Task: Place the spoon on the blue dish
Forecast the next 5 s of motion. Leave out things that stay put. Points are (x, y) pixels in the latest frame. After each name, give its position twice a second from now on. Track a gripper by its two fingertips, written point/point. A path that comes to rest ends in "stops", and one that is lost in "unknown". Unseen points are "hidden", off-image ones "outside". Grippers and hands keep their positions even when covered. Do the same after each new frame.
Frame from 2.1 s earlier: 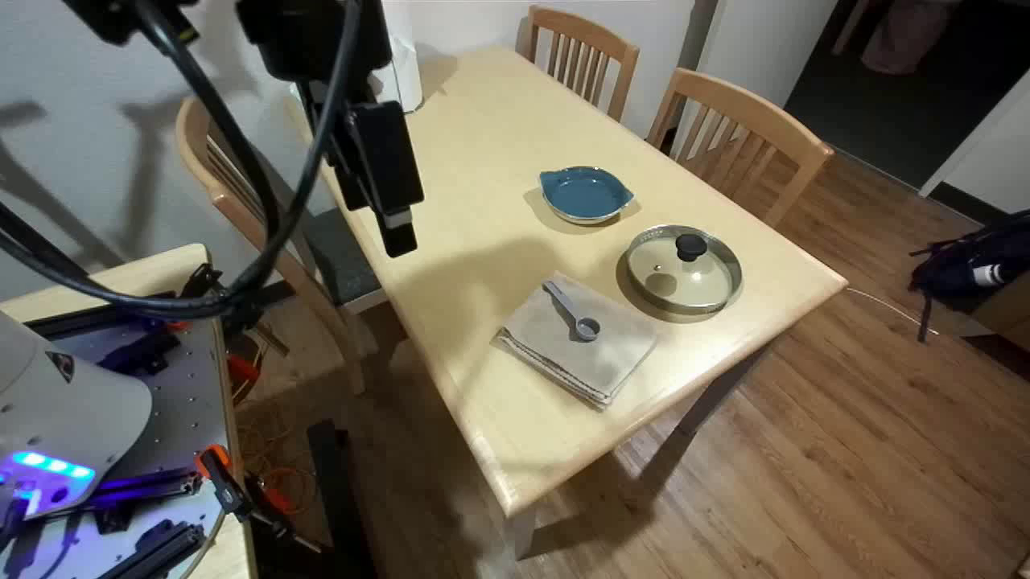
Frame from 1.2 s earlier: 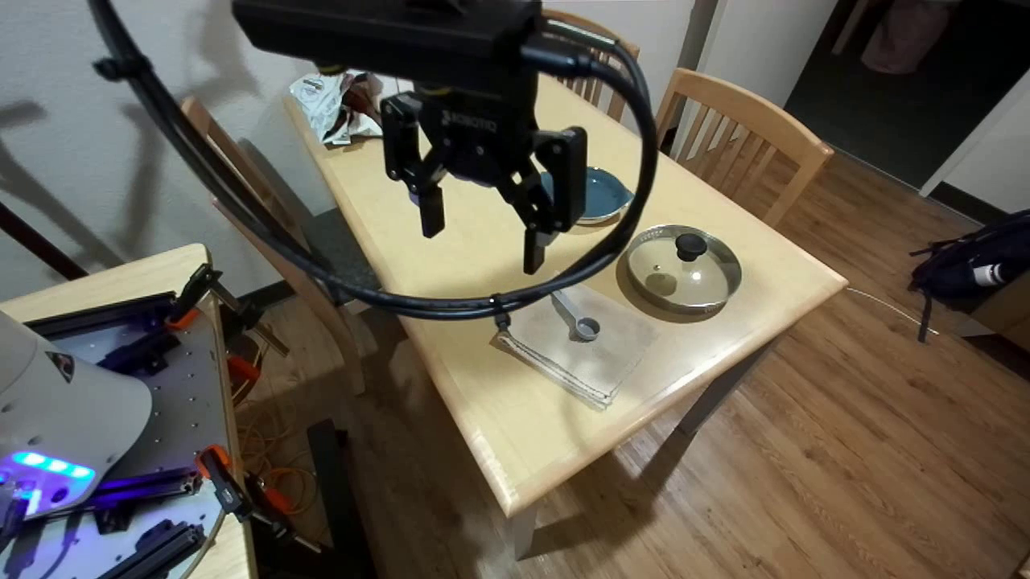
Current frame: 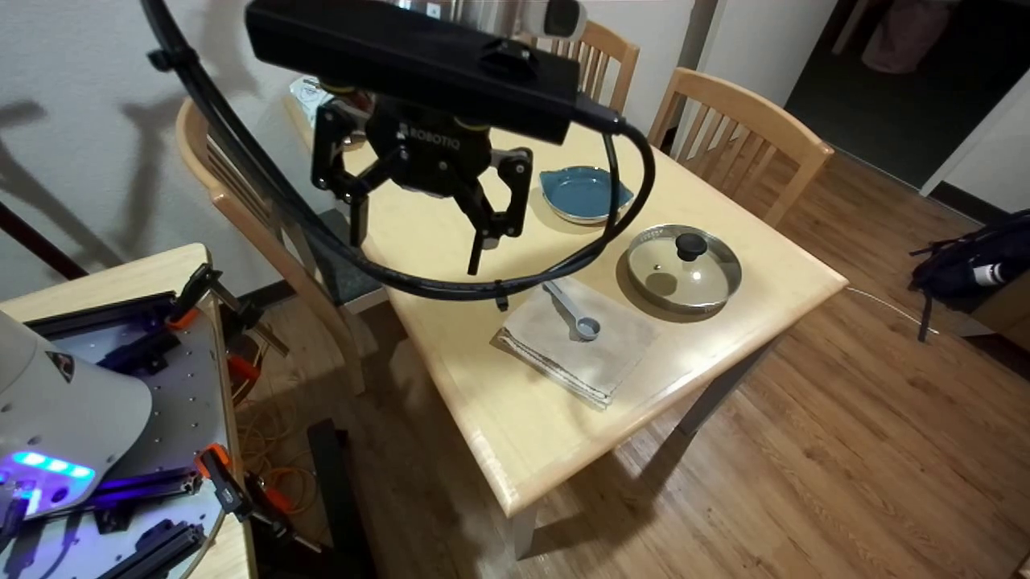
gripper: (469, 271)/(364, 245) (538, 231)/(463, 239) (550, 239)/(483, 253) (576, 253)/(487, 274) (572, 254)/(482, 276) (592, 243)/(506, 270) (624, 267)/(568, 301) (614, 298)/(578, 330) (609, 302)/(584, 335) (619, 301)/(588, 331) (579, 292)/(549, 316)

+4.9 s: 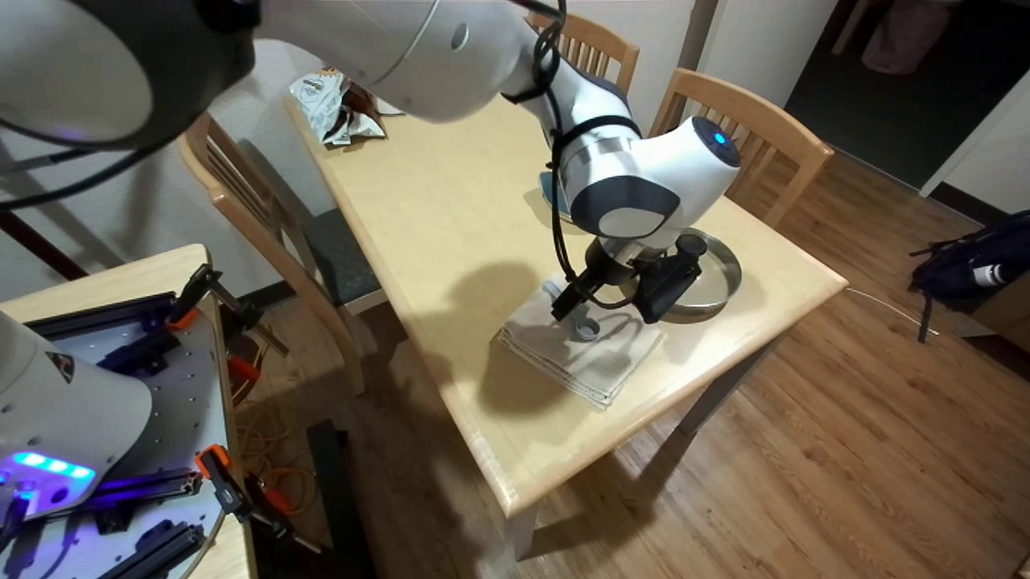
grey measuring spoon: (573, 312) (573, 312) (573, 312) (581, 311) (590, 268) (573, 215) (539, 186) (519, 187) (511, 180) (498, 178) (485, 194)
gripper: (588, 292)/(558, 316) (577, 297)/(549, 318) (574, 306)/(560, 315) (576, 310)/(569, 315) (593, 290)/(588, 296) (553, 185)/(549, 192) (537, 191)/(534, 197) (517, 187)/(517, 193) (514, 187)/(516, 193) (504, 174)/(507, 180) (478, 197)/(483, 202)

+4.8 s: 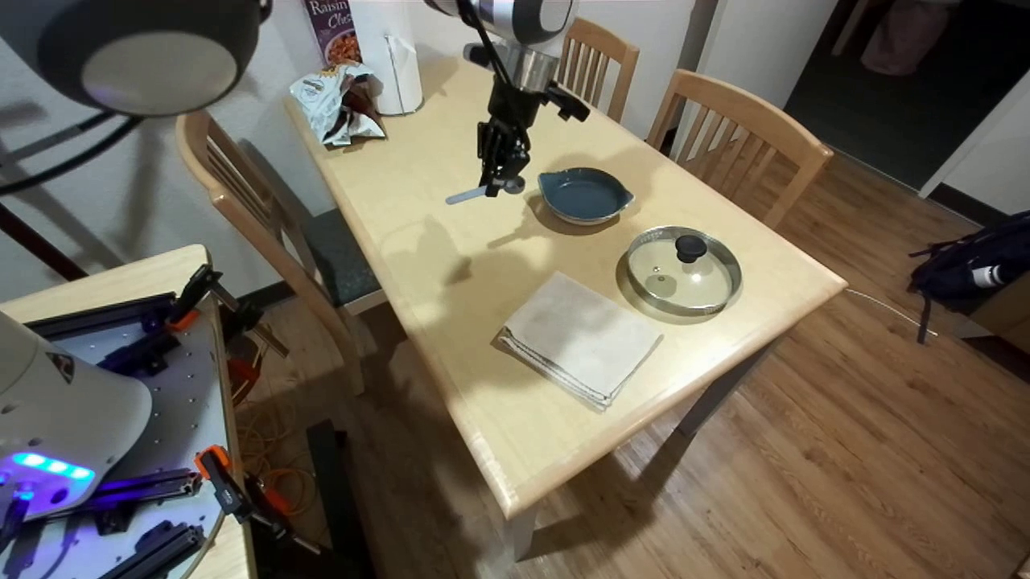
grey measuring spoon: (488, 191) (480, 197) (490, 197) (499, 196) (499, 196) (501, 195) (502, 195) (508, 198) stops
gripper: (486, 190)/(491, 195) (479, 198)/(484, 203) (491, 196)/(497, 201) (497, 197)/(503, 202) (497, 198)/(503, 203) (499, 196)/(504, 201) (500, 194)/(505, 200) (503, 195)/(508, 201) (526, 195)/(532, 199) (515, 200)/(521, 204) (515, 203)/(521, 208)

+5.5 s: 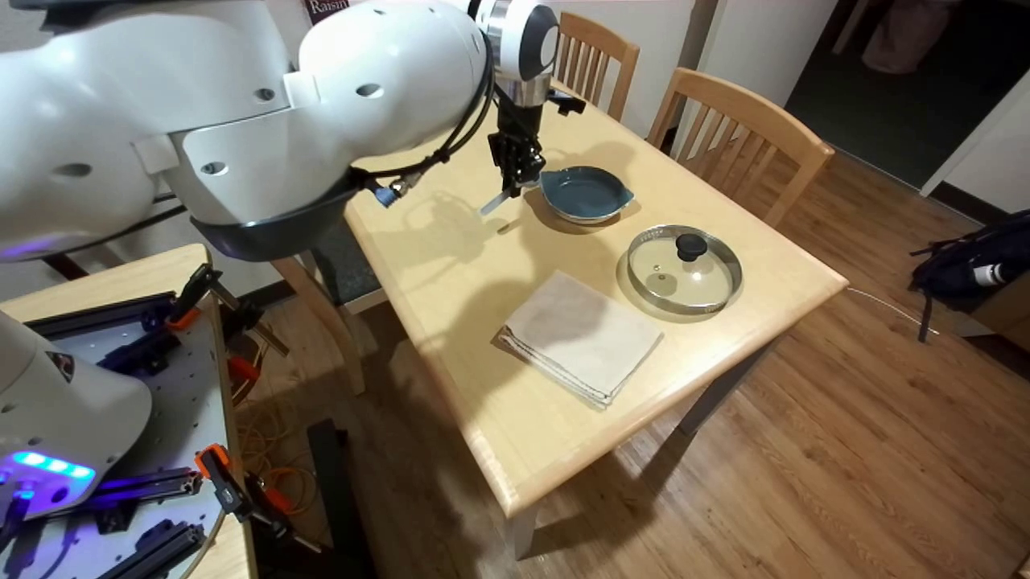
grey measuring spoon: (510, 193) (518, 194) (520, 195) (512, 183) (508, 173) (508, 168) (511, 157) (512, 146) (498, 132) (494, 115) (503, 120)
gripper: (509, 193)/(516, 198) (520, 194)/(526, 199) (521, 197)/(527, 203) (509, 183)/(514, 189) (507, 172)/(512, 178) (509, 172)/(515, 178) (509, 148)/(515, 154) (511, 147)/(516, 153) (496, 133)/(499, 140) (487, 113)/(488, 121) (504, 102)/(503, 110)

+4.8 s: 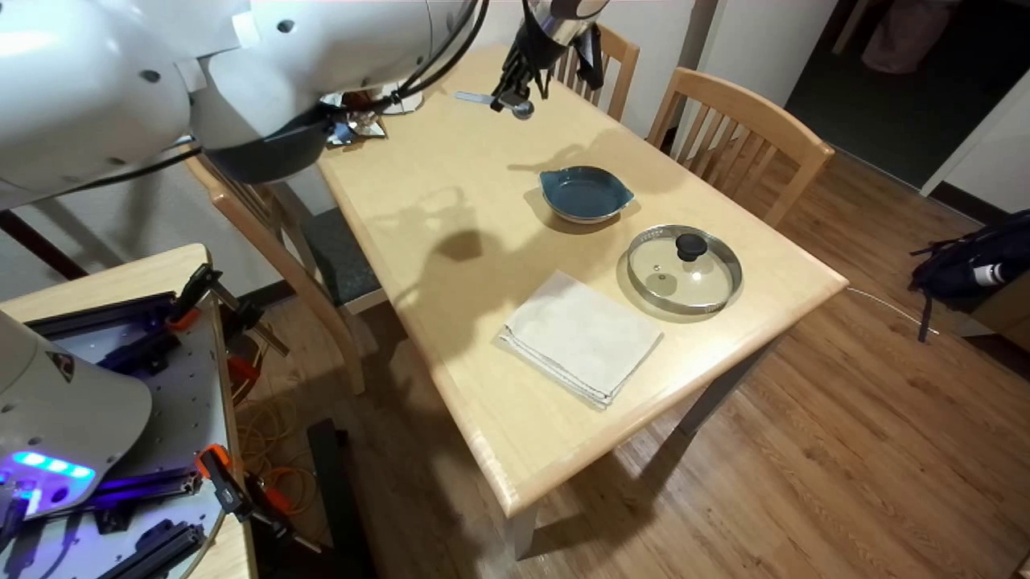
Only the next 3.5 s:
grey measuring spoon: (497, 103) (513, 145) (528, 186) (542, 227) (539, 243) stops
gripper: (496, 103)/(496, 110) (530, 132)/(529, 140) (537, 142)/(535, 149) (553, 157)/(547, 176) (565, 155)/(553, 188) (572, 132)/(568, 163) (595, 114)/(596, 144) (580, 116)/(576, 147)

